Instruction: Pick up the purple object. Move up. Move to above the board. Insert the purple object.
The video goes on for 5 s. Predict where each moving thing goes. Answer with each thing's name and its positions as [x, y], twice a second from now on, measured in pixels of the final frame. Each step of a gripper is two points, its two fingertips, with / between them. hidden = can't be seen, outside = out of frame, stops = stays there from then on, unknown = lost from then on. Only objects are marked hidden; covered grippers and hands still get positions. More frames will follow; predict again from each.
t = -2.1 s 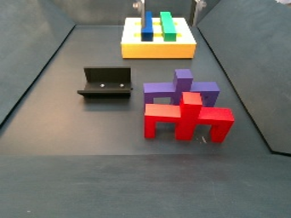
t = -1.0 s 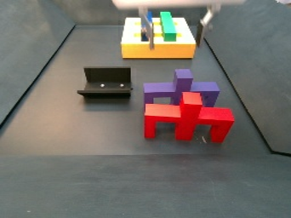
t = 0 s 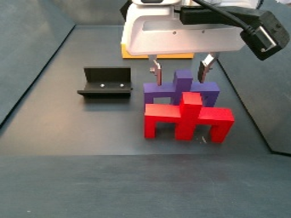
purple three-legged block: [181, 92] [181, 92] [181, 92] [179, 90] [175, 90] [174, 93] [177, 58] [185, 12] [184, 4] hidden hidden
gripper: [159, 82]/[198, 80] [160, 84]/[198, 81] [167, 83]/[191, 82] [169, 81]/[186, 80] [164, 79]/[181, 78] [163, 84]/[181, 83] [165, 64]/[184, 63] outside outside outside outside

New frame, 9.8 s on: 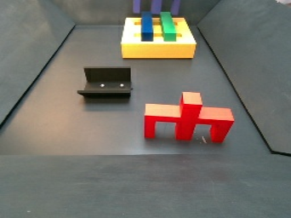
purple three-legged block: [156, 3] [156, 4] [156, 3] [156, 2] [155, 2] [156, 5] [157, 8] [157, 10] stops
gripper: outside outside outside outside outside outside outside outside stops

